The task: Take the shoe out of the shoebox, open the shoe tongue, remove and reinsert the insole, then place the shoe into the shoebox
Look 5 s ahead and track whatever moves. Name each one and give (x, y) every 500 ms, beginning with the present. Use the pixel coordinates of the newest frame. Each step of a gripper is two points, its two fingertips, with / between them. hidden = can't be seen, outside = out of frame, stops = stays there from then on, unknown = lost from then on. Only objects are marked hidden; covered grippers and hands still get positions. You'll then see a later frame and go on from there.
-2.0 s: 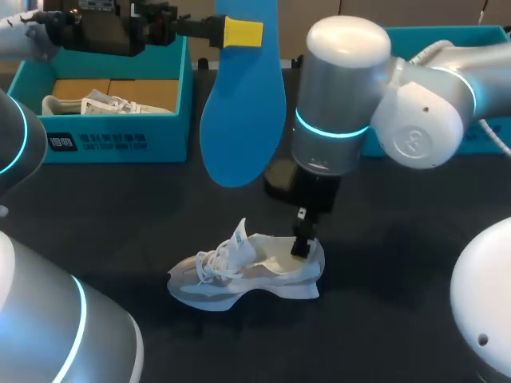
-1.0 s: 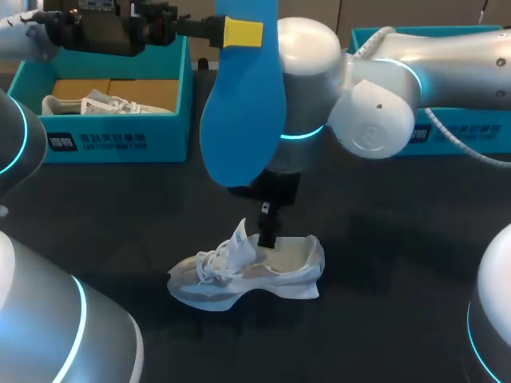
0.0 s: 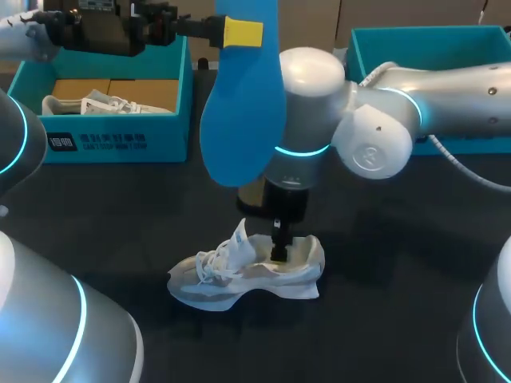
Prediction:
white sneaker: (248, 272) (247, 273) (238, 262) (243, 258) (249, 252) (264, 240) (282, 235) (283, 237) stops
robot's right gripper: (278, 264)/(280, 234) (276, 254)/(276, 250) (272, 252)/(273, 251) (277, 256)/(278, 255) (280, 256)/(281, 255) (292, 256)/(294, 256) (305, 255)/(307, 255) (305, 258)/(307, 258) (290, 255)/(306, 257) (301, 245)/(338, 253) (313, 204)/(346, 218)

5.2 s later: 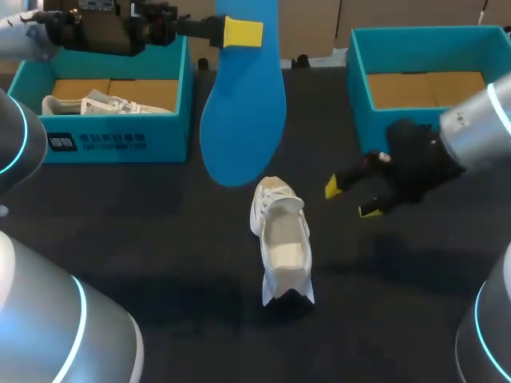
blue and black insole: (244, 92) (244, 92) (244, 92) (245, 85) (248, 68) (253, 69) (259, 75) (267, 100) (268, 120) (283, 113) (291, 118)
robot's left gripper: (262, 34)/(262, 34) (262, 34)/(262, 34) (262, 34)/(262, 34) (262, 33)/(262, 34) (263, 49)/(263, 51) (265, 67)/(265, 71) (275, 84)/(274, 87) (282, 112)/(281, 114) (280, 139)/(279, 140) (294, 129)/(293, 131) (306, 138)/(306, 139)
robot's right gripper: (329, 196)/(360, 212) (339, 153)/(357, 178) (348, 141)/(351, 172) (356, 112)/(351, 148) stops

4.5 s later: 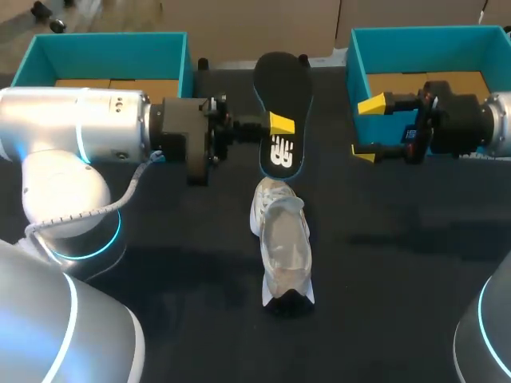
blue and black insole: (283, 113) (291, 118) (300, 124) (302, 129) (302, 134) (303, 136) (303, 136) (303, 137) (304, 141) (303, 146) (301, 155)
robot's left gripper: (294, 129)/(293, 131) (306, 138)/(306, 139) (315, 137)/(314, 139) (315, 145)/(314, 146) (316, 148)/(315, 149) (317, 149)/(316, 150) (317, 149)/(316, 150) (317, 149)/(316, 150) (316, 143)/(309, 160) (275, 128)/(252, 161) (261, 117)/(234, 152)
robot's right gripper: (358, 113)/(353, 148) (357, 113)/(352, 149) (338, 112)/(337, 148) (330, 106)/(331, 143) (318, 112)/(320, 148) (314, 115)/(318, 143) (312, 123)/(313, 138) (308, 127)/(308, 134) (308, 131)/(308, 132) (306, 138)/(306, 140) (304, 142)/(305, 143)

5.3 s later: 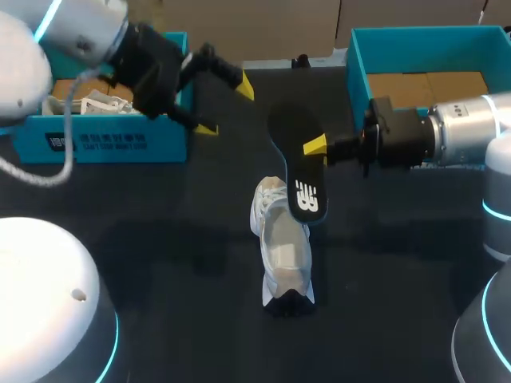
blue and black insole: (300, 160) (298, 164) (297, 166) (297, 166) (297, 166) (297, 166) (297, 165) (297, 164) (296, 163) (292, 166) (289, 170)
robot's left gripper: (251, 95)/(218, 127) (266, 81)/(221, 102) (305, 61)/(256, 80) (338, 62)/(286, 72) (327, 69)/(276, 79) (308, 85)/(258, 106) (298, 85)/(256, 118) (276, 96)/(246, 132) (254, 96)/(240, 136) (253, 110)/(247, 151) (259, 118)/(256, 160)
robot's right gripper: (304, 153)/(304, 154) (301, 157)/(301, 158) (300, 156)/(300, 158) (300, 156)/(300, 158) (300, 156)/(300, 158) (300, 156)/(300, 158) (300, 156)/(300, 158) (300, 156)/(300, 158) (300, 156)/(300, 158) (296, 158)/(296, 159) (294, 161)/(294, 162)

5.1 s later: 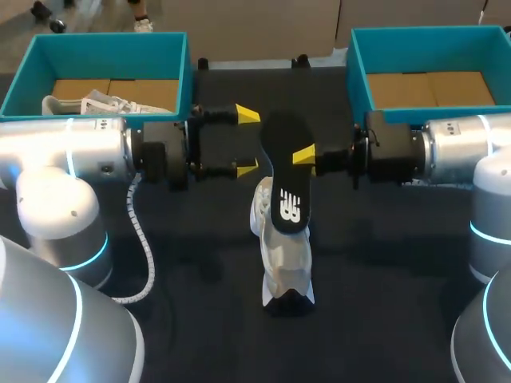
blue and black insole: (288, 171) (283, 168) (283, 167) (283, 167) (283, 167) (280, 170) (264, 185) (246, 195) (235, 203) (235, 213) (238, 219)
robot's left gripper: (259, 120)/(257, 161) (275, 127)/(273, 159) (281, 135)/(280, 152) (287, 137)/(286, 147) (288, 140)/(287, 148) (288, 144)/(288, 147) (272, 152)/(272, 155) (254, 175)/(254, 178) (250, 188)/(250, 191) (251, 195)/(251, 198) (261, 205)/(261, 209)
robot's right gripper: (293, 161)/(293, 163) (287, 158)/(287, 159) (286, 157)/(286, 158) (286, 157)/(286, 158) (286, 157)/(286, 158) (287, 155)/(288, 163) (314, 145)/(315, 175) (333, 160)/(331, 179) (339, 168)/(336, 177) (341, 182)/(346, 178) (350, 211)/(351, 190)

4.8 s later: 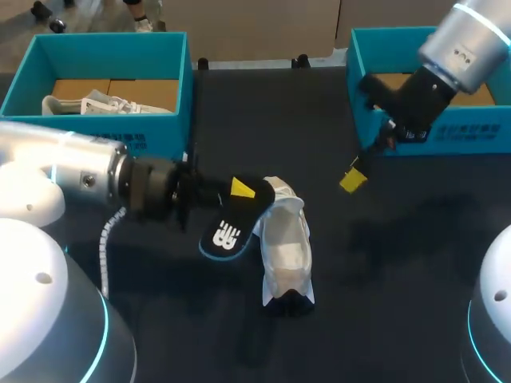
blue and black insole: (237, 217) (240, 221) (243, 230) (247, 242) (249, 244) (251, 237) (254, 242) (258, 245) (263, 241) (271, 239) (279, 242)
robot's left gripper: (254, 197)/(253, 201) (261, 211)/(261, 215) (259, 228)/(259, 231) (264, 235)/(264, 238) (261, 240)/(261, 244) (266, 239)/(266, 242) (270, 247)/(270, 251) (273, 249)/(273, 252) (280, 244)/(280, 247) (286, 248)/(286, 251) (296, 248)/(295, 251)
robot's right gripper: (347, 191)/(350, 179) (343, 221)/(348, 197) (338, 240)/(340, 209) (333, 256)/(336, 223) (328, 271)/(329, 236) (323, 285)/(324, 249) (323, 274)/(322, 237) (319, 272)/(317, 235) (323, 272)/(319, 235) stops

